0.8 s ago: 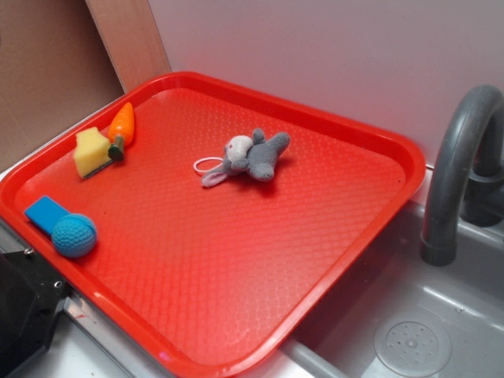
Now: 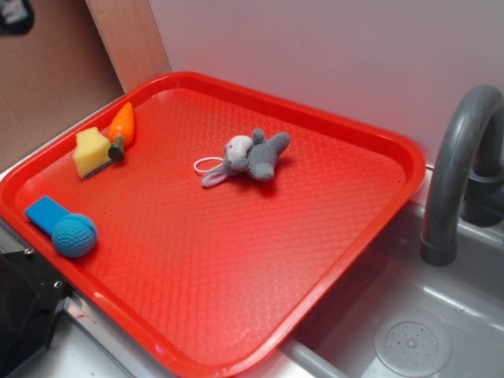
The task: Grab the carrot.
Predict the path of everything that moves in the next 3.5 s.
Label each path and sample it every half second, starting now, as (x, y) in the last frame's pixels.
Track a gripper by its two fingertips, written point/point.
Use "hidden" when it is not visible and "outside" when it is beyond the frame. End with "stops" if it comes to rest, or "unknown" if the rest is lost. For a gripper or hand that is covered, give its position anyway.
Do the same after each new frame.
orange toy carrot: (121, 131) (121, 131) (121, 131) (121, 131) (109, 137) (97, 144) (83, 97) (68, 37)
yellow sponge: (93, 153) (93, 153) (93, 153) (93, 153) (74, 155) (62, 158) (61, 160) (60, 162)
robot's right gripper: outside/(8, 15) outside (80, 69)/(134, 56) (86, 95)/(137, 87) (75, 119)/(123, 114) (89, 128)/(118, 126) (79, 121)/(109, 120) (65, 36)/(100, 28)

